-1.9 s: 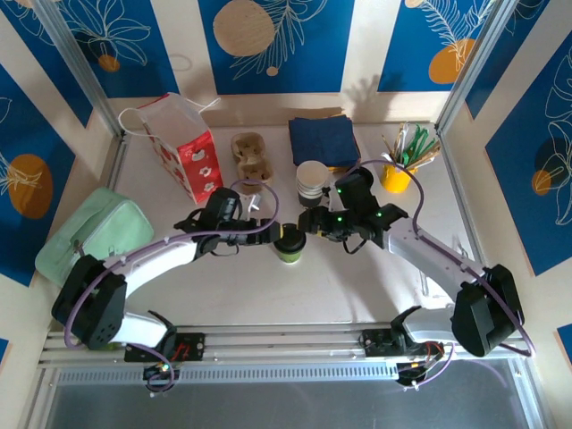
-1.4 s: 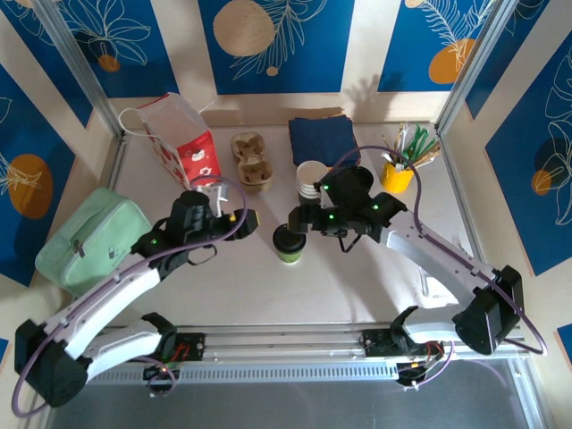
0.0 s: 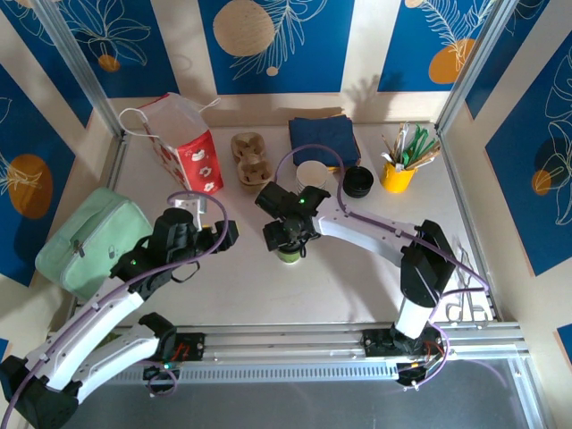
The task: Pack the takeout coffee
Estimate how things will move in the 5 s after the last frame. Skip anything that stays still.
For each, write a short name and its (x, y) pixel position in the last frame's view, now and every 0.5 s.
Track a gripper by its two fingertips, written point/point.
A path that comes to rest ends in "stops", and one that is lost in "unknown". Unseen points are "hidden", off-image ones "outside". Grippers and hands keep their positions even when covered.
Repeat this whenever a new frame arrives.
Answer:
green coffee cup with black lid: (289, 243) (289, 243) (310, 237) (344, 227) (370, 219) (389, 212) stops
robot's left gripper: (209, 227)/(233, 225) (209, 229)/(233, 226) (209, 229)/(233, 227) (209, 229)/(233, 227) (210, 230)/(234, 227) (213, 231)/(236, 228) (213, 231)/(237, 228) (213, 228)/(238, 225) (221, 220)/(246, 216) (227, 196)/(251, 190) (236, 185)/(254, 179)
robot's right gripper: (278, 241)/(305, 233) (280, 240)/(305, 232) (303, 231)/(326, 226) (338, 222)/(362, 221) (370, 205)/(393, 209) (383, 204)/(406, 209) (383, 199)/(409, 205) (381, 186)/(408, 194) (333, 189)/(353, 195) (303, 208)/(323, 205) (308, 211)/(329, 206)

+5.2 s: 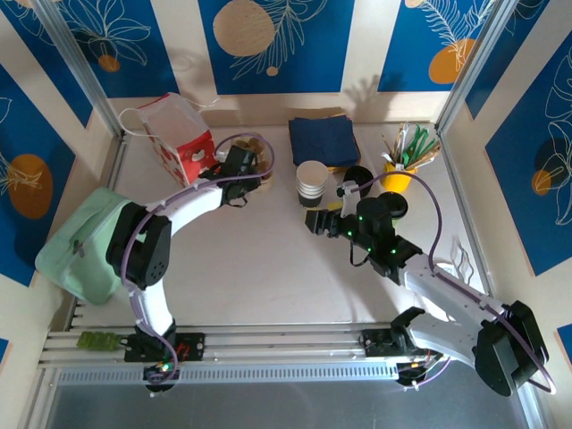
brown pulp cup carrier: (251, 159) (251, 159) (251, 159) (251, 159) (251, 158) (250, 167) (250, 183) (249, 198) (253, 213) (260, 226) (264, 234)
robot's left gripper: (236, 184)/(250, 178) (236, 180)/(245, 175) (238, 179)/(246, 174) (239, 178)/(245, 174) (240, 175)/(242, 173) (242, 169)/(242, 169) (241, 157)/(241, 157) (219, 195)/(219, 195) (231, 230)/(231, 230) (236, 236)/(236, 236) (238, 237)/(238, 237)
robot's right gripper: (309, 211)/(330, 205) (309, 211)/(331, 206) (313, 209)/(335, 205) (315, 207)/(338, 204) (317, 207)/(339, 204) (318, 207)/(340, 205) (318, 207)/(341, 205) (304, 202)/(325, 195) (270, 226)/(292, 208) (267, 237)/(289, 216) (264, 242)/(284, 221)

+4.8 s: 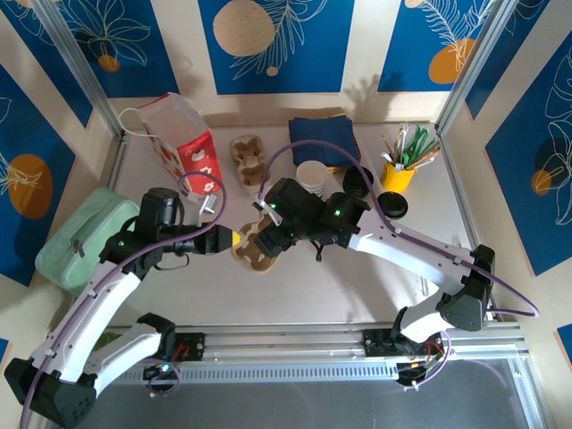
brown pulp cup carrier: (264, 234) (264, 234) (265, 234) (266, 234) (266, 234) (266, 234) (268, 235) (272, 239) (275, 245) stops
robot's left gripper: (238, 237)/(238, 237) (239, 237)/(239, 237) (239, 237)/(239, 237) (239, 237)/(239, 237) (240, 237)/(240, 237) (239, 237)/(239, 237) (229, 232)/(236, 232) (166, 180)/(184, 174) (145, 160)/(164, 150) (153, 144)/(168, 135) (154, 144)/(160, 140)
robot's right gripper: (264, 240)/(286, 218) (265, 243)/(283, 224) (265, 242)/(281, 225) (265, 241)/(280, 227) (267, 238)/(279, 227) (265, 239)/(277, 228) (267, 238)/(278, 228) (272, 243)/(283, 234) (275, 249)/(285, 239) stops

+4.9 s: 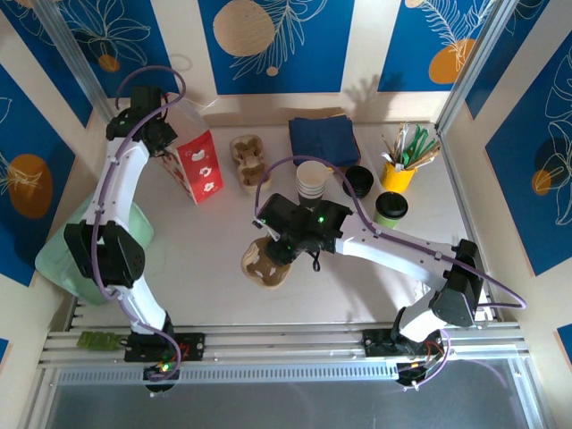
brown pulp cup carrier: (275, 248) (277, 250) (281, 250) (285, 247) (292, 243) (300, 238) (303, 231) (291, 220) (281, 210) (276, 211) (273, 220)
red floral paper bag: (181, 147) (183, 149) (194, 171) (212, 203) (228, 223) (243, 233) (259, 235) (264, 237) stops
robot's left gripper: (152, 144)/(160, 138) (160, 142)/(161, 141) (170, 162)/(171, 162) (178, 202)/(179, 202) (198, 219)/(199, 219) (212, 225)/(212, 224) (235, 227)/(235, 227) (239, 226)/(239, 226) (235, 231)/(243, 226) (218, 227)/(229, 223) (213, 228)/(225, 223)
robot's right gripper: (275, 252)/(285, 242) (277, 254)/(286, 243) (281, 253)/(291, 242) (286, 252)/(295, 241) (288, 245)/(298, 234) (298, 237)/(308, 224) (299, 231)/(309, 217) (290, 215)/(299, 201) (278, 206)/(286, 192) (278, 202)/(286, 189) (273, 212)/(281, 198)

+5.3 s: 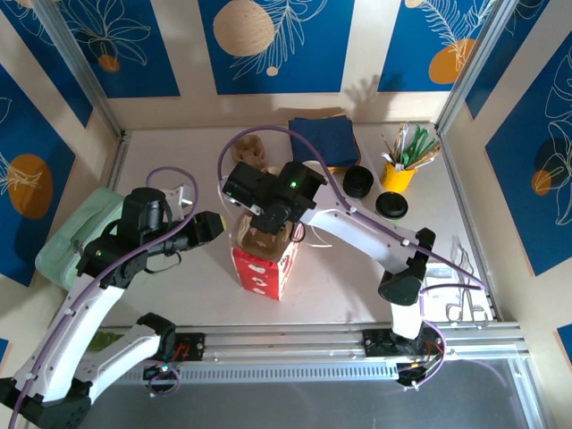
brown pulp cup carrier: (271, 228) (269, 233) (267, 238) (266, 240) (265, 241) (264, 241) (263, 241) (262, 243) (262, 245) (261, 248) (260, 250)
red floral paper bag: (268, 239) (266, 242) (264, 244) (263, 245) (261, 245) (260, 245) stops
robot's left gripper: (213, 228)/(225, 223) (212, 229)/(224, 224) (211, 228)/(223, 223) (211, 229)/(223, 224) (211, 230)/(223, 224) (225, 232)/(234, 230) (228, 230)/(229, 230) stops
robot's right gripper: (271, 218)/(278, 204) (266, 228)/(273, 214) (265, 235)/(272, 221) (269, 243)/(276, 230) (267, 247)/(275, 234) (266, 246)/(273, 233) (267, 247)/(274, 234) (267, 249)/(274, 237) (267, 251)/(275, 238) (267, 255)/(274, 243) (267, 258)/(274, 245)

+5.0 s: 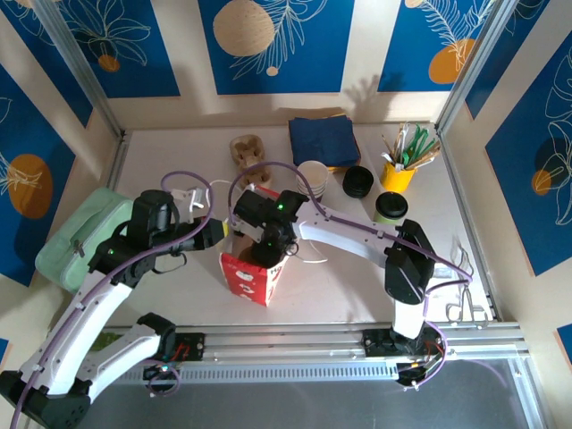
red floral paper bag: (256, 242) (256, 242) (258, 242) (256, 241) (256, 241) (256, 241) (255, 241) (254, 241) (254, 241) (253, 244) (248, 255)
robot's left gripper: (227, 228)/(227, 228) (227, 228)/(227, 228) (226, 228)/(227, 228) (226, 228)/(227, 228) (226, 228)/(227, 228) (226, 229)/(227, 228) (223, 229)/(229, 228) (205, 220)/(217, 220) (201, 224)/(214, 223) (187, 221)/(201, 221) (168, 221)/(188, 221)
robot's right gripper: (267, 258)/(274, 246) (266, 261)/(276, 245) (262, 260)/(274, 240) (252, 252)/(265, 233) (247, 222)/(268, 206) (285, 208)/(313, 208) (283, 215)/(308, 217) (278, 220)/(298, 221) (281, 221)/(288, 222) (279, 219)/(281, 219) (270, 226)/(271, 226)

